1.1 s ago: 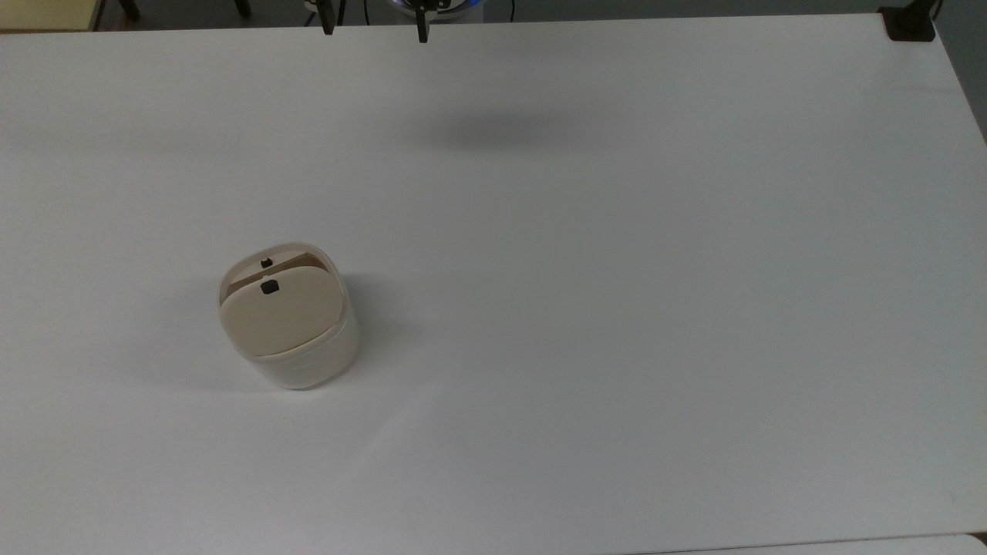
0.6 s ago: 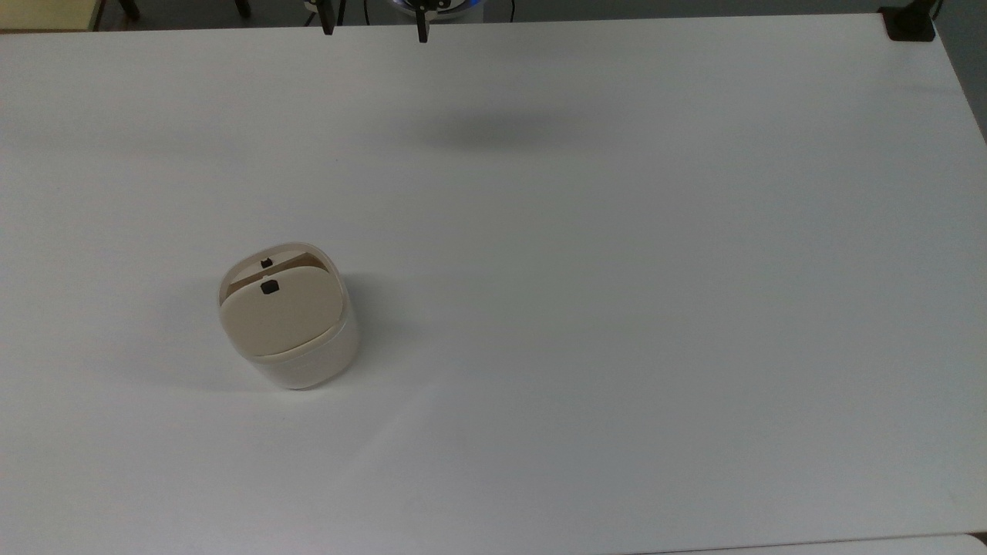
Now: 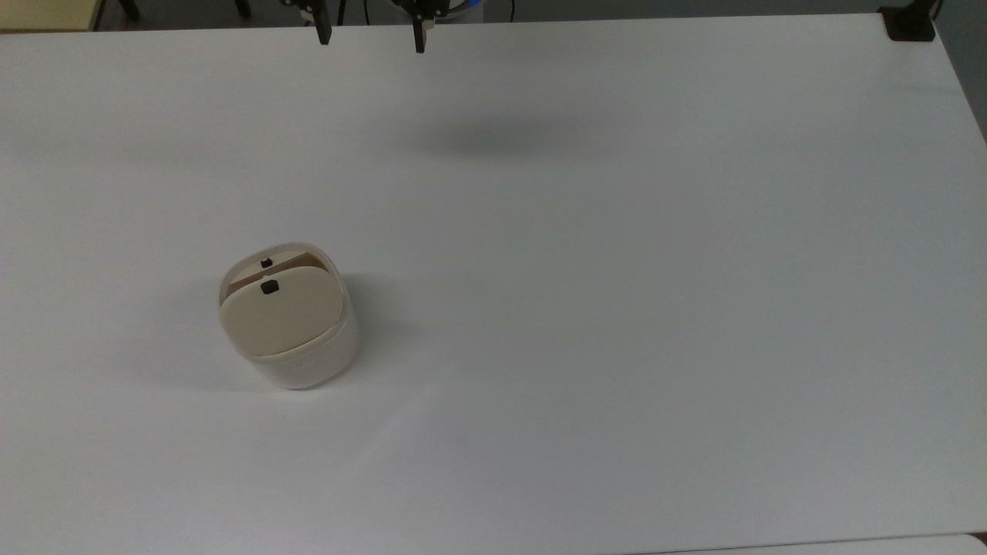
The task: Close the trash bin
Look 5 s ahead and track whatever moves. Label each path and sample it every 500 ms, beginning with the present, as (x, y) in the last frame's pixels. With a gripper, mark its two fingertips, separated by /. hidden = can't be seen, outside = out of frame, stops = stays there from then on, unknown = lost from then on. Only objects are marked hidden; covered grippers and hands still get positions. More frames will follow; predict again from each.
gripper: (332, 42)/(417, 48) (310, 104)/(359, 115) (302, 214)/(303, 214) (289, 293)/(289, 294) (241, 302)/(241, 302) (235, 301)/(235, 302) (241, 294)/(241, 294) (255, 274)/(255, 274) (265, 270)/(265, 270) (257, 266)/(258, 266) (291, 131)/(294, 133)

